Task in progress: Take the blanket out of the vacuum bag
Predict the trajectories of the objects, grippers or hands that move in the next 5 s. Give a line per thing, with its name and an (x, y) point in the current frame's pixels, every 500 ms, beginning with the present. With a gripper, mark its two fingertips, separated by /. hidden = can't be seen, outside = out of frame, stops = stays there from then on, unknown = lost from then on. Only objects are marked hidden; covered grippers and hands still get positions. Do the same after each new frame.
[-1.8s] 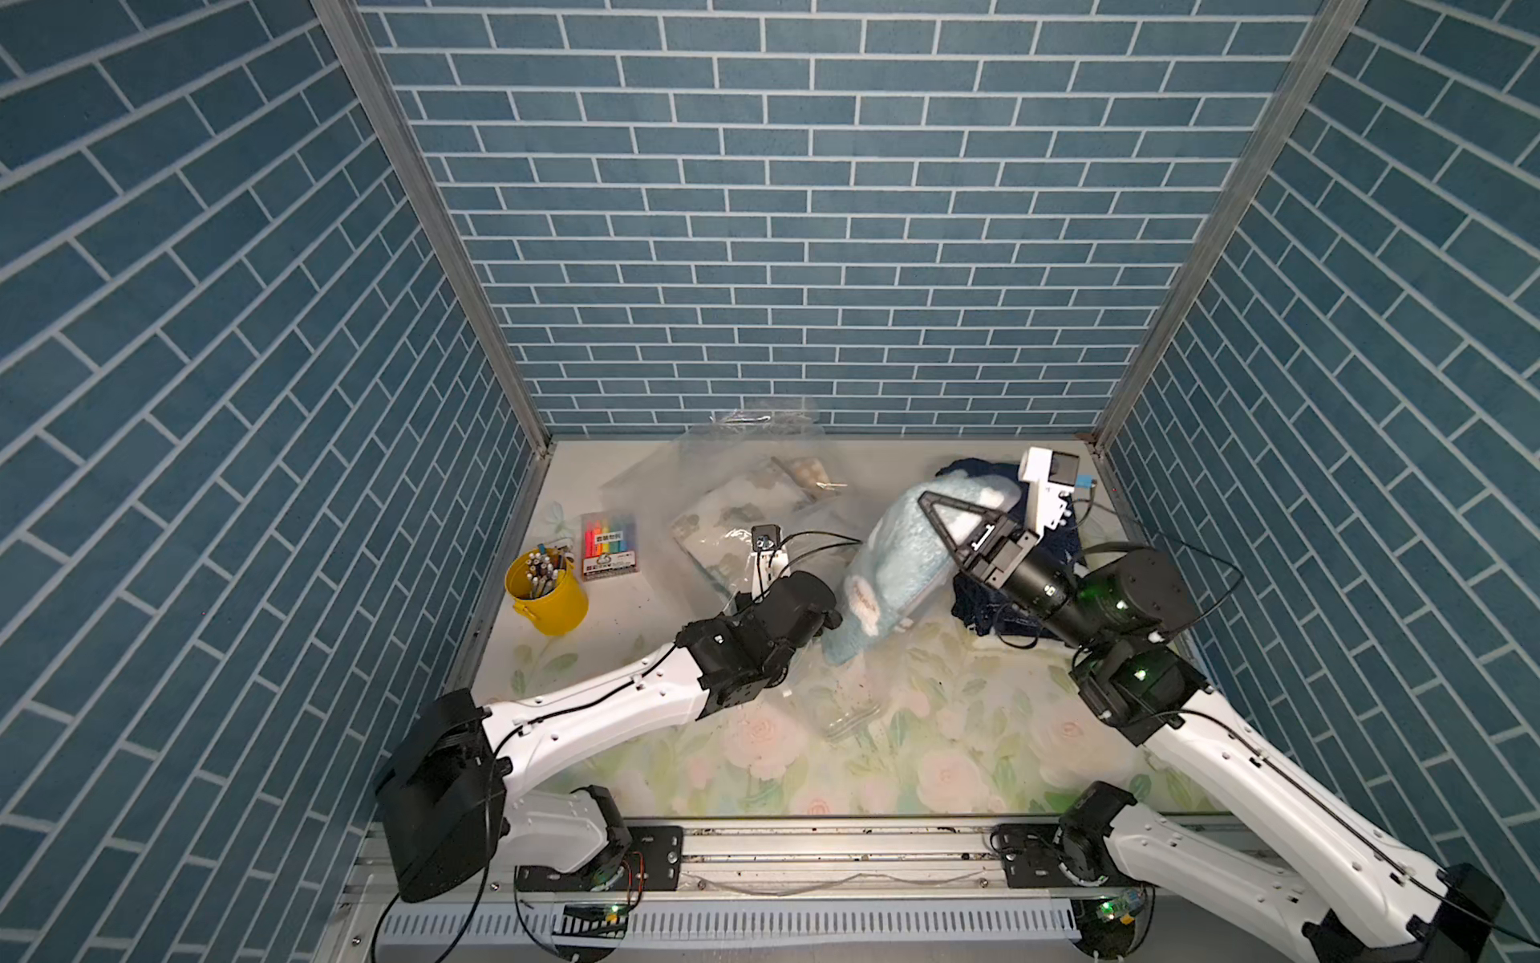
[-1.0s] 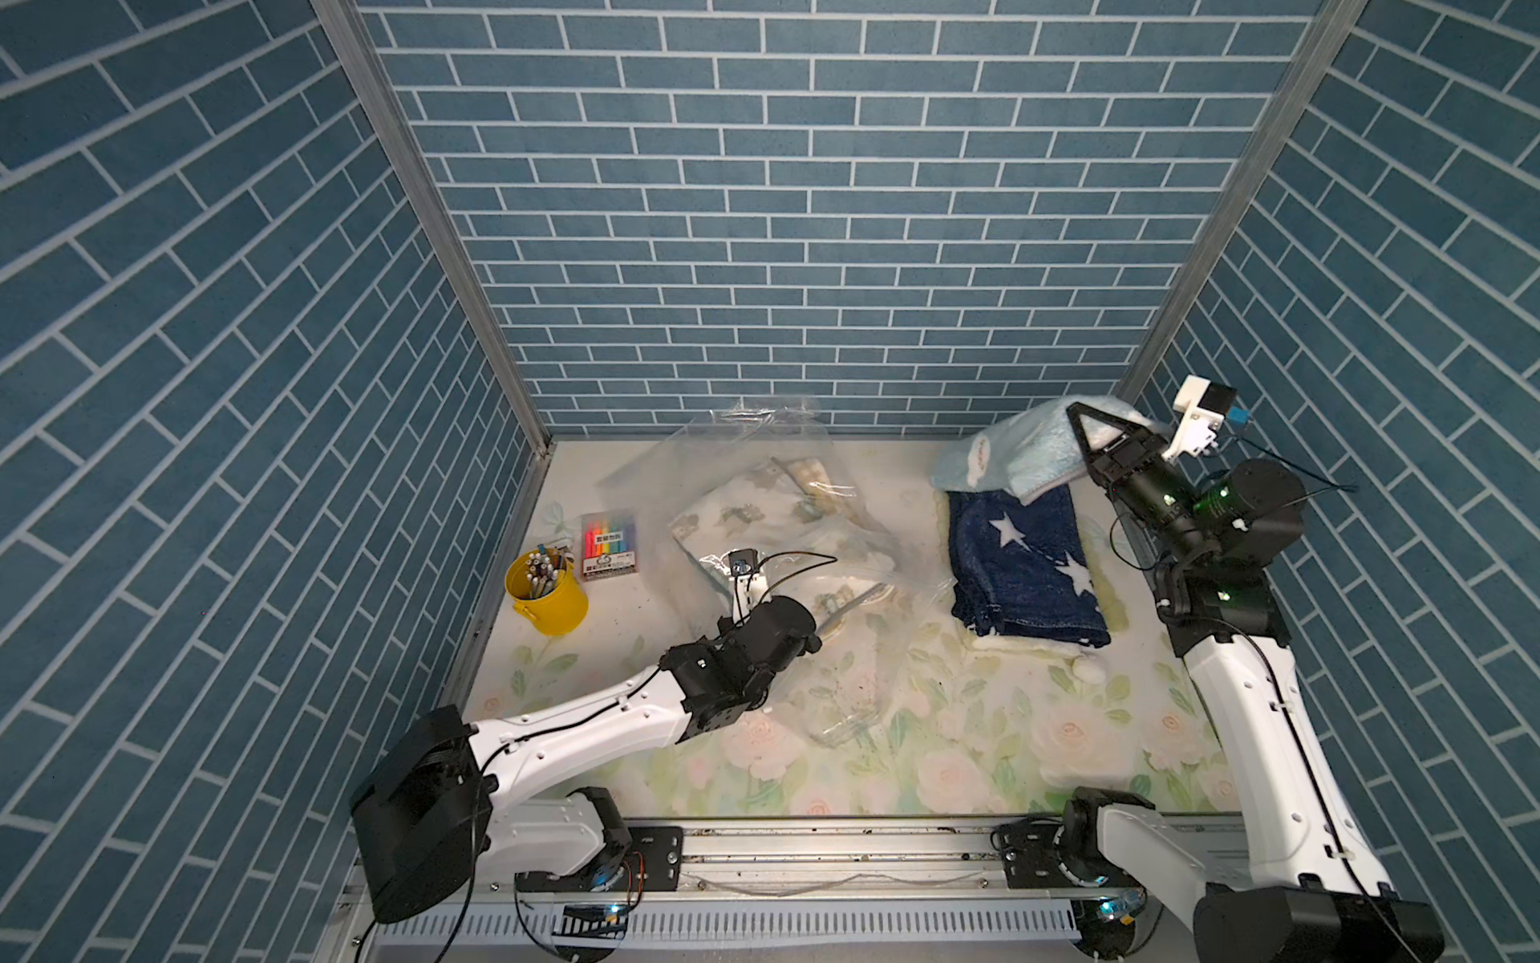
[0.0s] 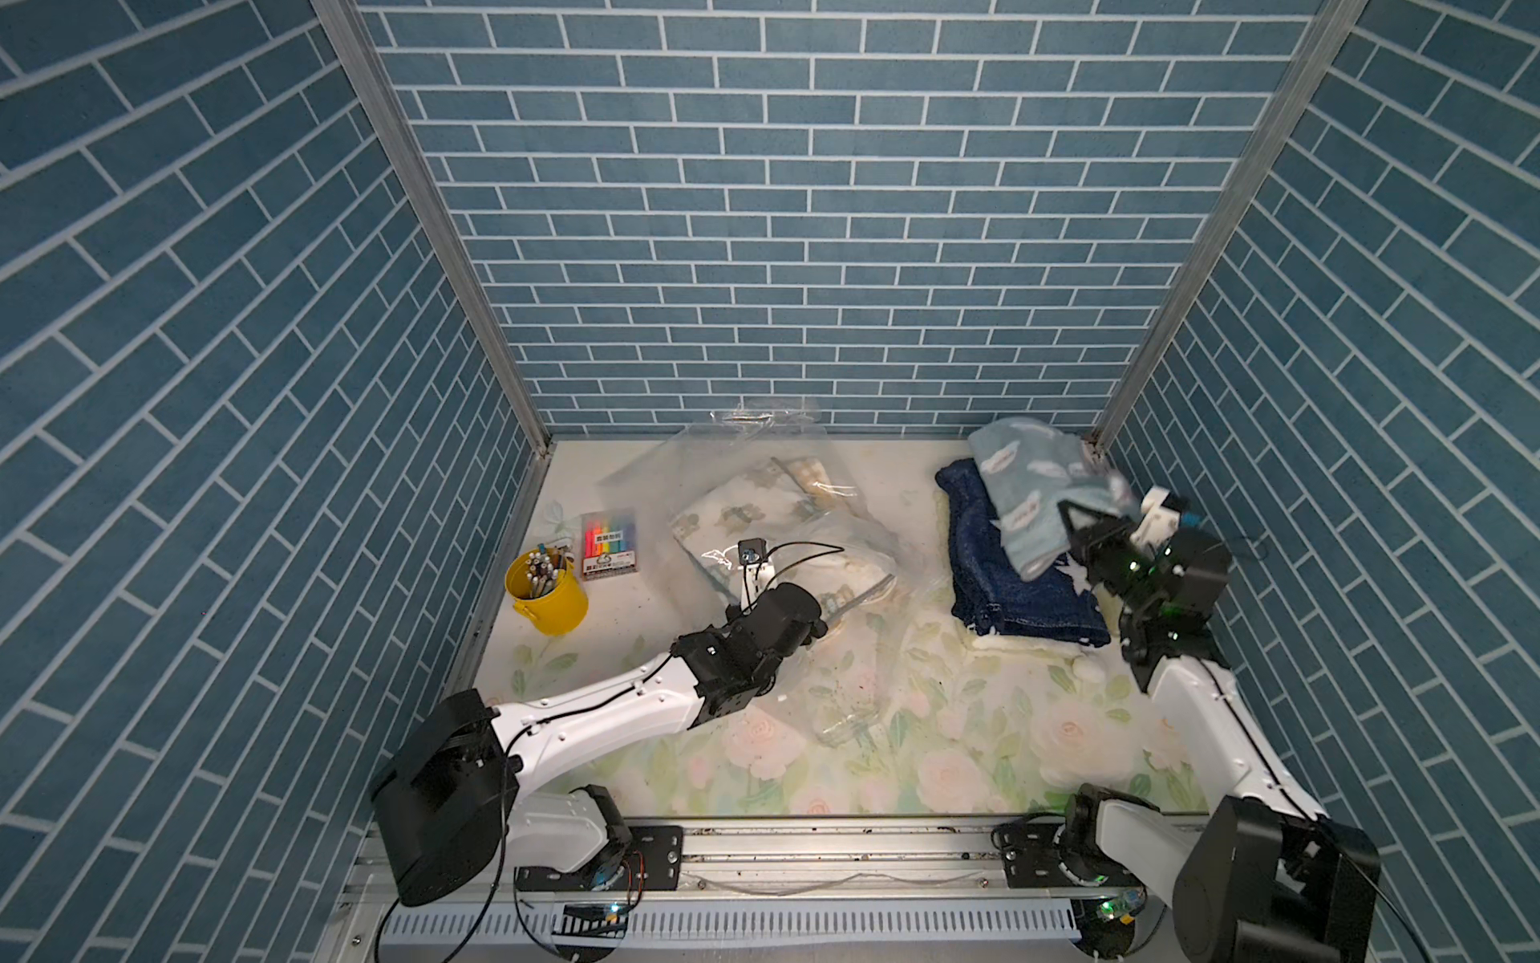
light blue bear-print blanket: (1044, 494) (1035, 527) (1029, 547) stops
left gripper: (813, 614)/(821, 621) (800, 621)/(807, 629) (790, 628)/(798, 635) (787, 633)/(794, 640) (789, 633)/(796, 640) (798, 628)/(806, 635) (807, 622)/(814, 629) stops
right gripper: (1061, 501)/(1059, 508) (1046, 562)/(1045, 570) (1044, 591)/(1044, 598) (1061, 571)/(1061, 578) (1030, 595)/(1030, 602) (1013, 552)/(1012, 564) (996, 505)/(993, 522) (979, 461)/(974, 483) (967, 443)/(962, 465) (970, 458)/(965, 480) (974, 439)/(970, 462)

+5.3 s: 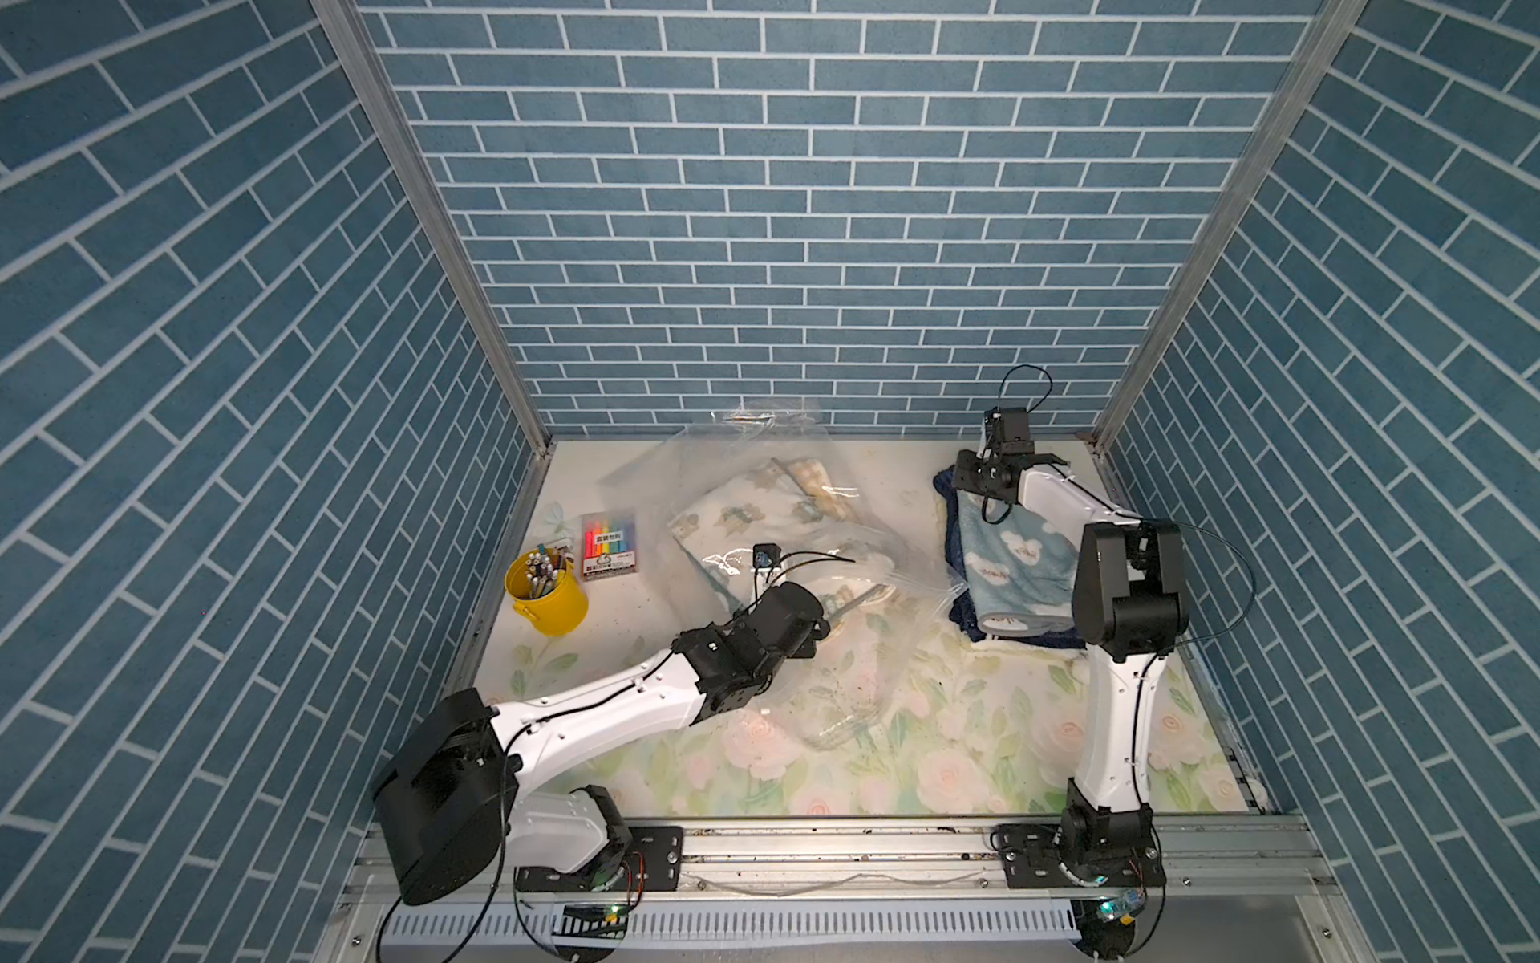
right gripper: (960, 457)/(955, 481) (979, 472)/(979, 494) (955, 609)/(967, 631) (905, 666)/(909, 677) (851, 700)/(851, 707) (834, 679)/(835, 686) (845, 631)/(847, 638) (855, 600)/(856, 607) (847, 605)/(847, 612) stops

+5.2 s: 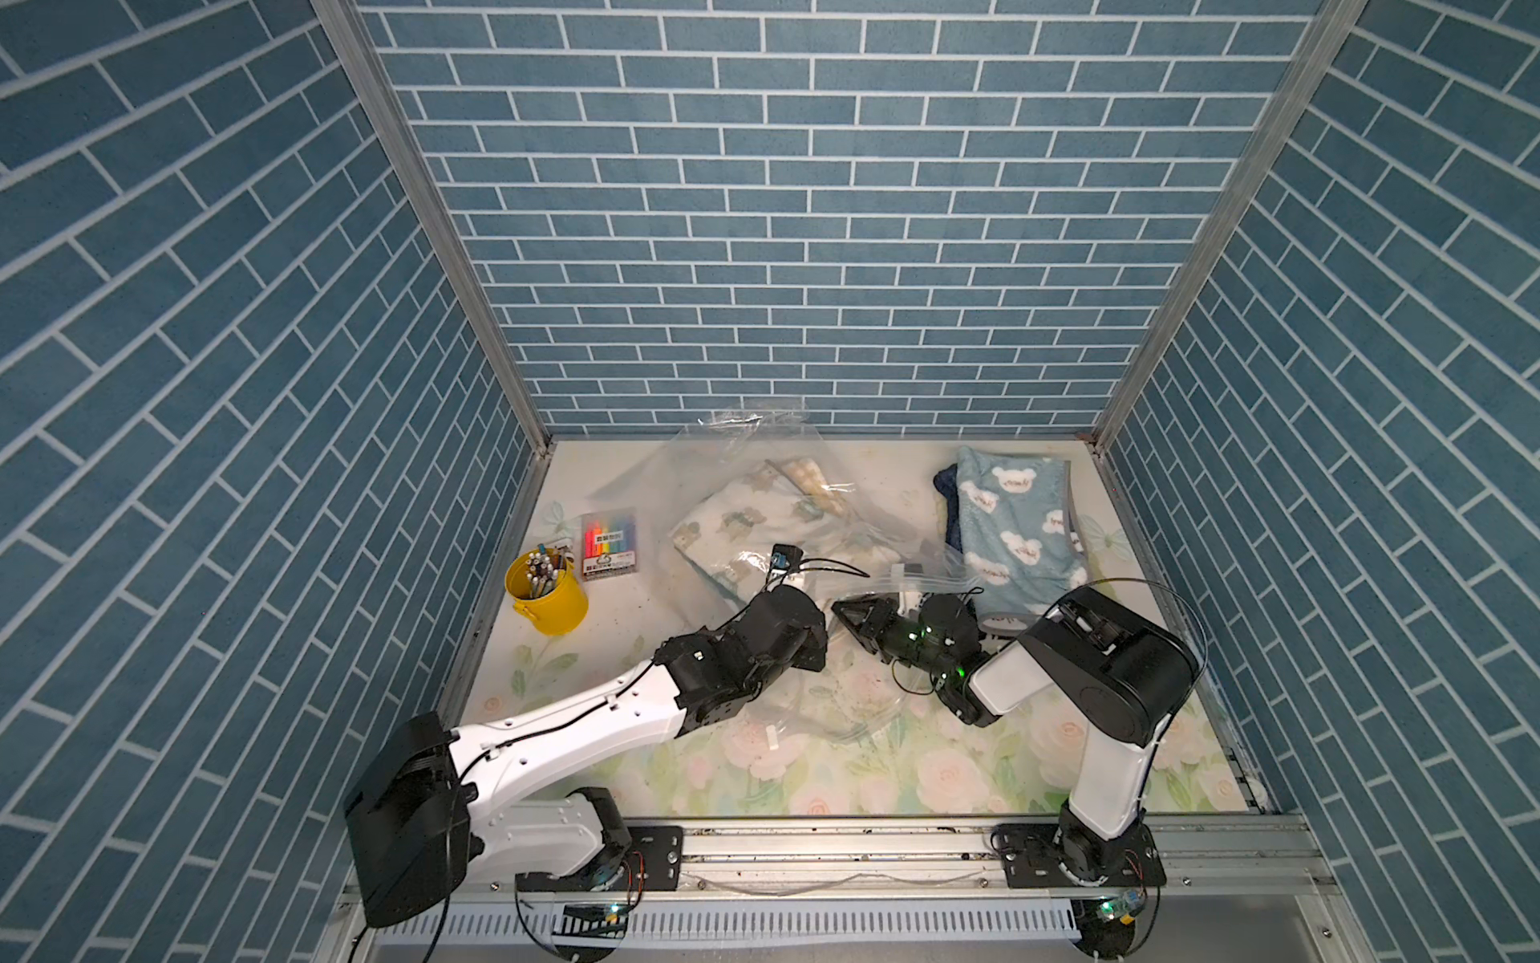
cream patterned blanket: (780, 544) (780, 544) (780, 544) (780, 544) (780, 544) (780, 544) (780, 544) (778, 548) (777, 554) (775, 561) (801, 592)

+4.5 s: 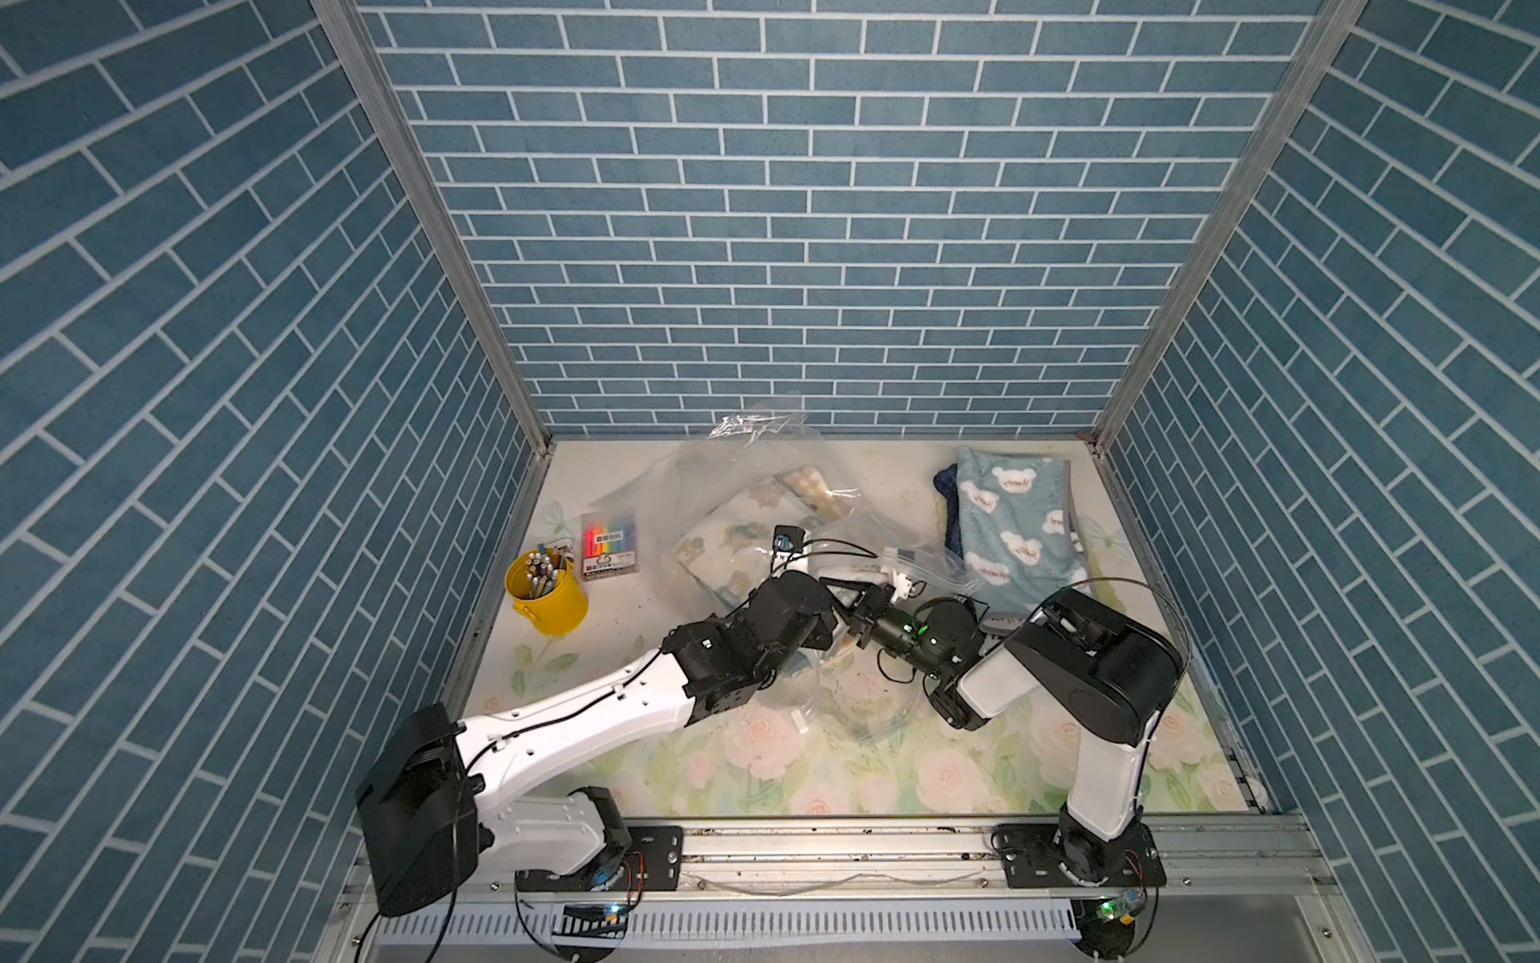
cream patterned blanket: (775, 561) (801, 592) (873, 628) (876, 643) (848, 638) (834, 629) (855, 639) (879, 632) (919, 549) (989, 487) (1028, 472)
clear plastic vacuum bag: (780, 554) (784, 556) (821, 559) (840, 561) (824, 556) (806, 547) stops
teal cloud-print blanket: (765, 559) (763, 559) (801, 563) (813, 559) (803, 547) (792, 532) stops
orange checked blanket: (801, 544) (801, 547) (840, 551) (852, 556) (841, 546) (827, 534) stops
left gripper: (823, 604)/(830, 612) (823, 607)/(830, 614) (823, 607)/(830, 614) (821, 609)/(828, 616) (821, 608)/(828, 615) (833, 590)/(840, 598) (853, 569)/(860, 576) (849, 560)/(857, 567) (844, 564)/(851, 572) (832, 578)/(840, 585) (823, 586)/(831, 594)
right gripper: (821, 578)/(823, 585) (837, 587)/(837, 595) (869, 590)/(866, 597) (869, 628)/(866, 636) (840, 626)/(839, 639) (824, 608)/(824, 624) (839, 622)/(838, 629) (868, 606)/(865, 613) (933, 483)/(931, 490) (1016, 420)/(1013, 427) (1051, 413)/(1049, 420)

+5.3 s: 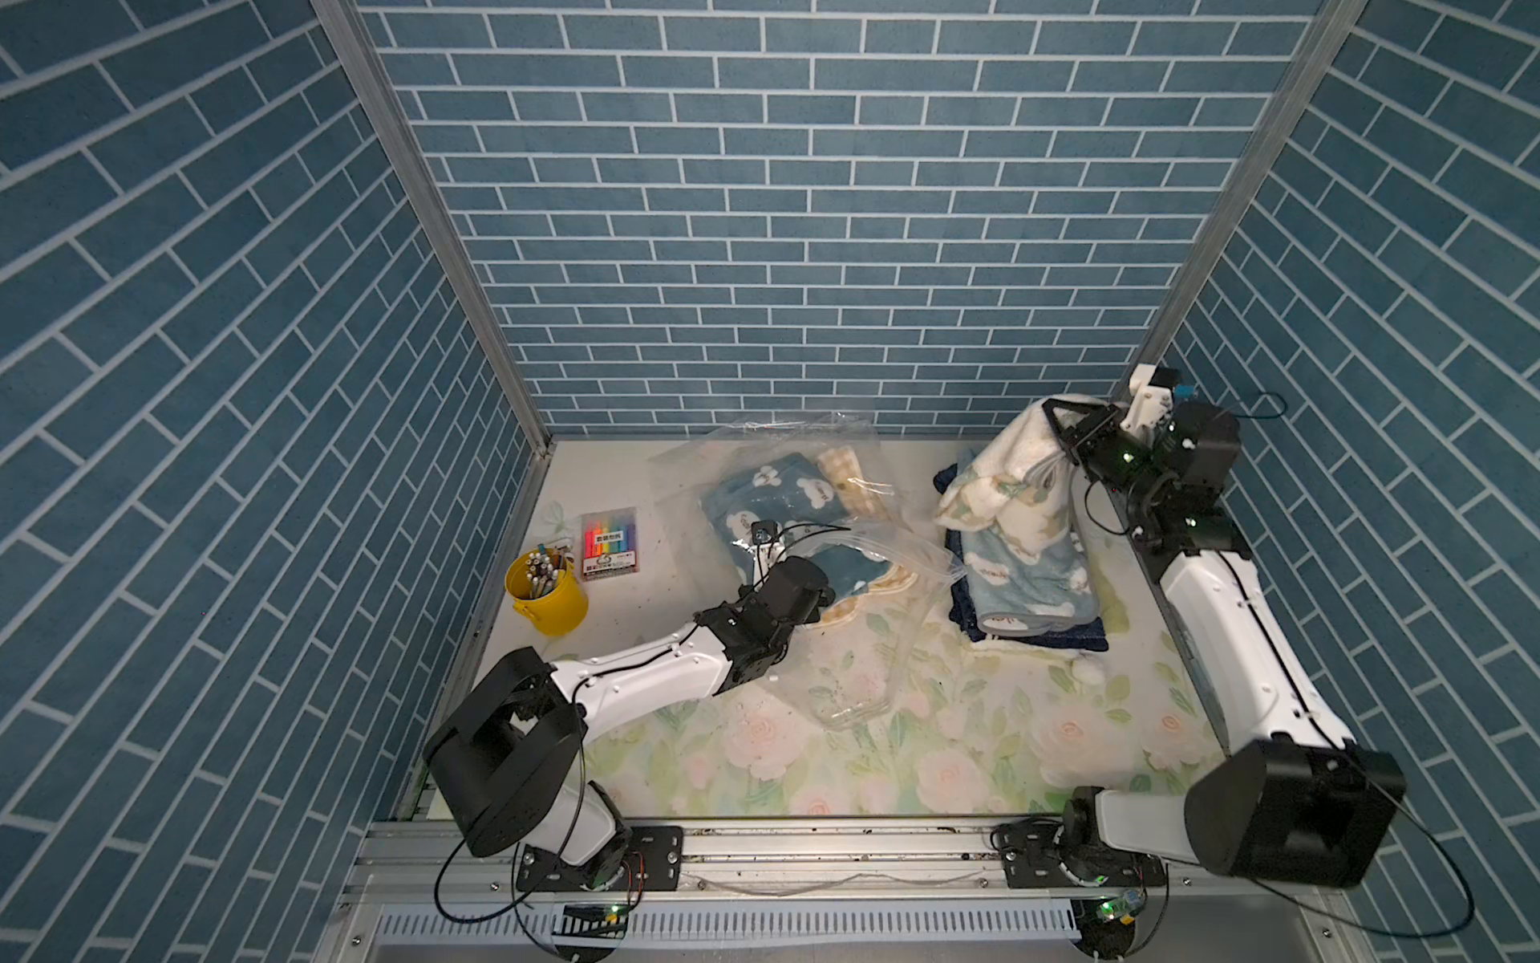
cream patterned blanket: (1015, 477) (1008, 525) stops
right gripper: (1044, 400)/(1042, 407) (1020, 556)/(1020, 563) (1018, 558)/(1018, 565) (1005, 570)/(1006, 583) (1002, 582)/(999, 608) (1004, 572)/(1001, 589) (1000, 570)/(1000, 577) (1016, 582)/(1022, 614) (1032, 587)/(1030, 633) (1044, 580)/(1030, 622) (1052, 578)/(1041, 611)

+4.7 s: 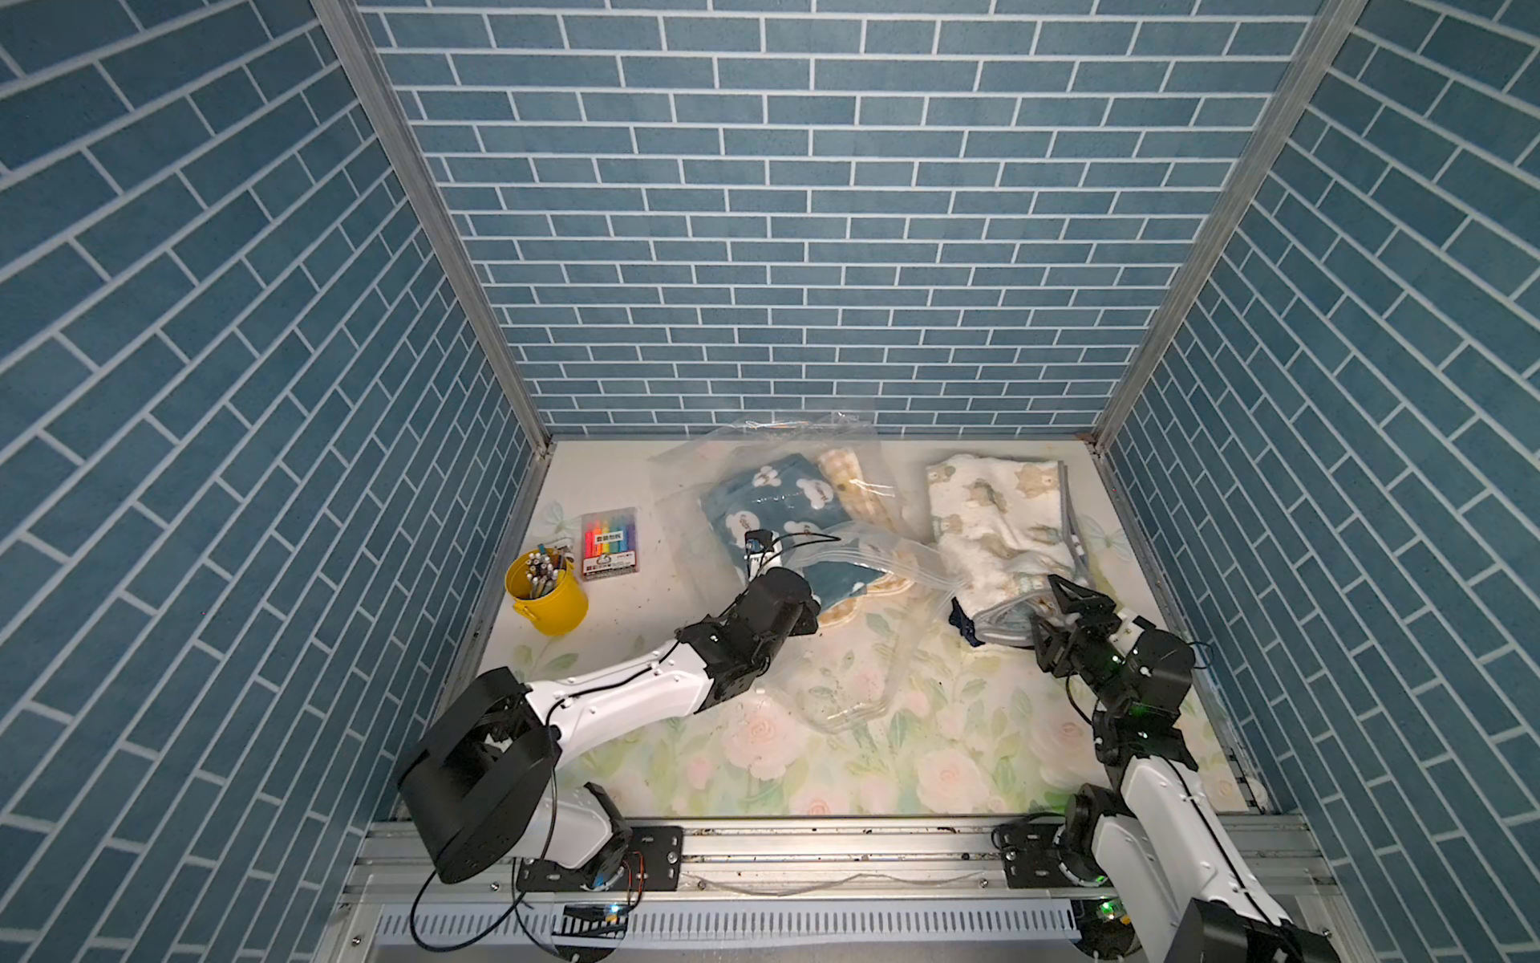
right gripper: (1049, 575)/(1032, 614) (1054, 580)/(1047, 609) (1090, 544)/(1090, 551) (1088, 602)/(1088, 609) (1090, 604)/(1095, 628) (1044, 577)/(1050, 603) (997, 550)/(1005, 577) (950, 522)/(960, 551) (1018, 534)/(1015, 566) (986, 559)/(990, 594) (973, 544)/(981, 585)

